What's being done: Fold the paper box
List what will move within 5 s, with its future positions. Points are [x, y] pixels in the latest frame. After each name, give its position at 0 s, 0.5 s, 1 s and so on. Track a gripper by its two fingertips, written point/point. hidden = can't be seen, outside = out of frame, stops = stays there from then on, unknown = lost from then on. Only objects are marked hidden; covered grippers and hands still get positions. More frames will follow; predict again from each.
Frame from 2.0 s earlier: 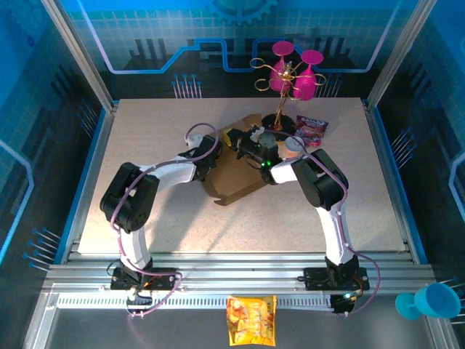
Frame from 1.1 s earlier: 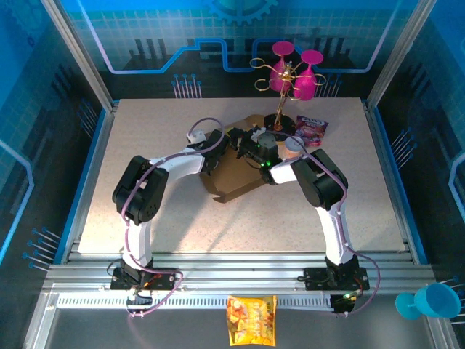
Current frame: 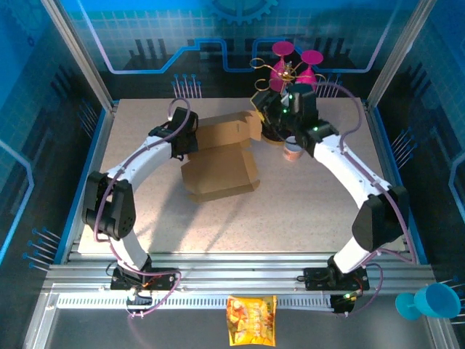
brown cardboard box: [220, 156] [227, 164] [229, 171] [232, 170] [233, 164] [233, 161] [232, 161] [231, 161] [229, 157] [226, 154] [228, 152]
robot's left gripper: [184, 146]/[185, 145] [193, 151]/[194, 151] [194, 158]/[195, 158] [195, 157]/[196, 157] [195, 151]/[196, 151] [195, 149]/[196, 149] [195, 148]/[196, 148] [192, 147]/[193, 147] stops
robot's right gripper: [252, 100]/[257, 109] [247, 118]/[256, 125] [245, 127]/[253, 134] [247, 126]/[247, 126] [272, 135]/[276, 140] [276, 158]/[277, 159] [264, 148]/[267, 151] [255, 150]/[262, 155] [249, 148]/[256, 154] [246, 144]/[249, 147] [246, 143]/[251, 147]

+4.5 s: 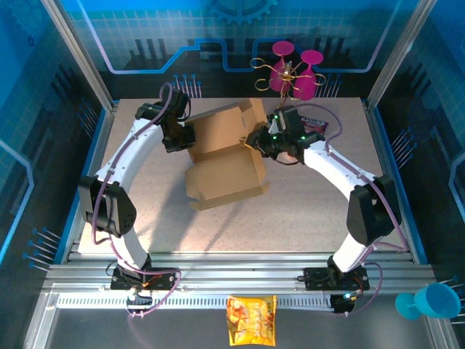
robot's left gripper: [189, 147]/[189, 146] [189, 146]/[190, 146] [190, 146]/[191, 146] [193, 147]/[193, 147] [193, 148]/[194, 148] [192, 145]/[193, 145] [191, 145]/[192, 145] [196, 144]/[196, 143] [202, 141]/[203, 141] stops
robot's right gripper: [246, 144]/[249, 147] [246, 143]/[251, 147] [276, 118]/[286, 121] [269, 114]/[281, 112] [265, 118]/[267, 118] [255, 124]/[256, 124] [242, 123]/[242, 123] [236, 120]/[249, 113] [293, 98]/[298, 100] [267, 117]/[271, 117] [256, 119]/[264, 116]

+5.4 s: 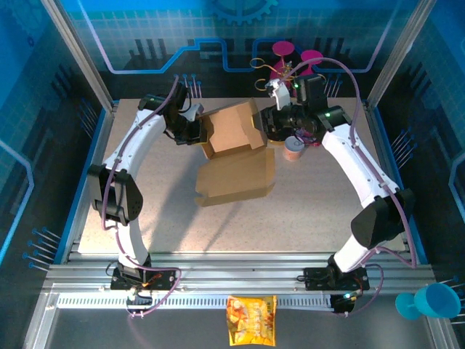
brown cardboard box: [235, 153] [235, 153] [237, 153] [240, 152] [242, 151] [244, 151] [246, 151] [246, 151] [241, 155] [237, 160] [236, 161]
robot's left gripper: [205, 142]/[206, 142] [204, 143]/[205, 143] [201, 145]/[202, 144] [203, 142]/[204, 142] [204, 146]/[205, 146] [205, 145]/[206, 145] [205, 145]/[206, 145] [207, 145]/[208, 144] [204, 145]/[205, 145] [197, 149]/[208, 147] [194, 144]/[210, 139]
robot's right gripper: [252, 120]/[263, 115] [250, 123]/[260, 117] [256, 119]/[257, 119] [259, 113]/[260, 112] [260, 117]/[261, 117] [259, 120]/[263, 119] [262, 117]/[263, 117] [266, 118]/[267, 117] [263, 122]/[264, 121] [261, 127]/[262, 127] [259, 130]/[260, 129]

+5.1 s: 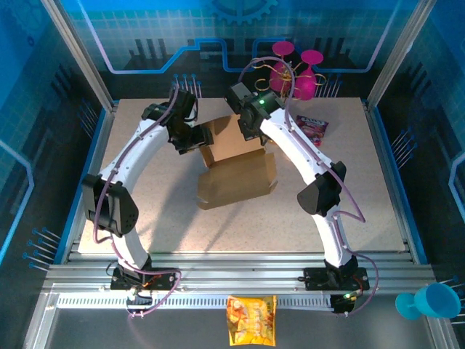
brown cardboard box: [236, 161] [235, 160] [235, 158] [236, 157] [237, 157] [238, 154] [235, 151] [230, 147] [227, 144] [232, 147] [237, 150]
robot's left gripper: [194, 149]/[208, 144] [197, 143]/[204, 141] [200, 142]/[201, 141] [196, 148]/[210, 143] [203, 150]/[204, 150] [202, 149]/[202, 149] [194, 148]/[195, 148] [186, 148]/[187, 148] [186, 149]/[187, 149] [186, 156]/[188, 154] [188, 169]/[204, 151]
robot's right gripper: [259, 130]/[260, 129] [259, 130]/[260, 130] [258, 129]/[259, 129] [260, 128]/[262, 128] [260, 129]/[261, 129] [259, 128]/[260, 128] [254, 124]/[272, 121] [272, 156]/[289, 164] [246, 160]/[256, 170] [250, 161]/[251, 161] [266, 149]/[267, 149]

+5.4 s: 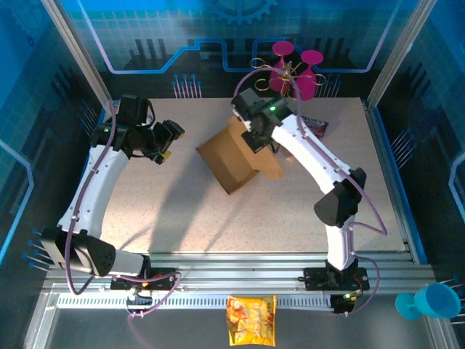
brown cardboard box: [240, 153] [229, 159] [226, 168] [223, 174] [226, 175] [232, 172] [236, 167] [234, 169] [232, 169] [232, 171] [232, 174]
robot's left gripper: [171, 152]/[182, 136] [169, 160]/[179, 153] [174, 140]/[181, 129] [200, 147]/[203, 133] [207, 153]/[210, 139] [209, 155]/[211, 143] [211, 155]/[212, 148] [213, 153]/[213, 153] [209, 151]/[209, 151] stops
robot's right gripper: [261, 140]/[261, 140] [233, 147]/[234, 146] [241, 151]/[241, 151] [237, 149]/[237, 149] [236, 147]/[236, 146] [233, 148]/[233, 148] [231, 146]/[231, 145] [225, 152]/[228, 136] [285, 105]/[305, 103] [266, 138]/[278, 144] [259, 151]/[270, 158]

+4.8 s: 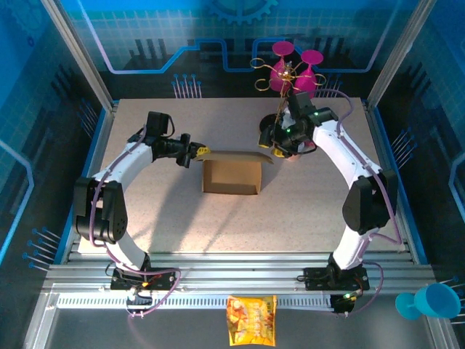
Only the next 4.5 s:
brown cardboard box: [232, 172] [231, 177] [231, 178] [232, 174] [230, 172] [227, 177] [228, 185] stops
robot's left gripper: [209, 153]/[209, 153] [209, 158]/[209, 158] [209, 160]/[209, 160] [209, 157]/[209, 157] [208, 154]/[208, 154] [204, 173]/[206, 166] [195, 189]/[202, 178] [195, 189]/[202, 180] [200, 188]/[203, 185] [200, 188]/[203, 186]
robot's right gripper: [260, 146]/[271, 153] [257, 156]/[267, 163] [255, 161]/[263, 167] [253, 157]/[259, 163] [253, 156]/[257, 161] [249, 171]/[253, 173] [249, 177]/[252, 179] [250, 182]/[254, 183] [253, 185]/[261, 186] [252, 179]/[263, 181]

